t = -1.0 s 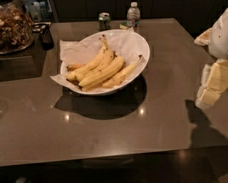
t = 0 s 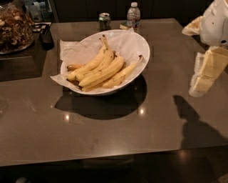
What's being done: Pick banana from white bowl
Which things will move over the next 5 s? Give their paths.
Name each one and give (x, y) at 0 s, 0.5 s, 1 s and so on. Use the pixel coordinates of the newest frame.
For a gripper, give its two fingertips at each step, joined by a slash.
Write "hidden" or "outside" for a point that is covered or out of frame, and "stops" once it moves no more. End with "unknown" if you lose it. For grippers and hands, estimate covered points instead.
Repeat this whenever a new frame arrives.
robot gripper: (183, 32)/(193, 94) (159, 20)/(178, 82) (145, 14)/(168, 76) (132, 17)/(155, 76) (125, 21)/(147, 76) (121, 27)/(140, 75) (113, 32)/(131, 75) (104, 37)/(120, 74) (97, 43)/(112, 75) (94, 51)/(107, 81) (88, 61)/(99, 85)

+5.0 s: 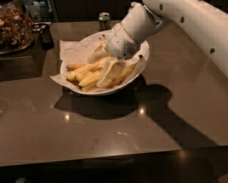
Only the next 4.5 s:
yellow banana: (103, 73) (103, 73) (103, 73) (104, 71) (109, 69) (115, 60) (123, 50) (132, 42) (138, 36) (145, 36)
robot gripper: (88, 61)/(99, 85) (87, 67)/(98, 89) (90, 70)/(97, 88) (94, 69)/(100, 85) (100, 64)/(105, 80) (107, 51)/(111, 68) (116, 39)/(118, 59) (125, 31)/(125, 52) (130, 29)/(131, 48) (136, 31)/(138, 48)

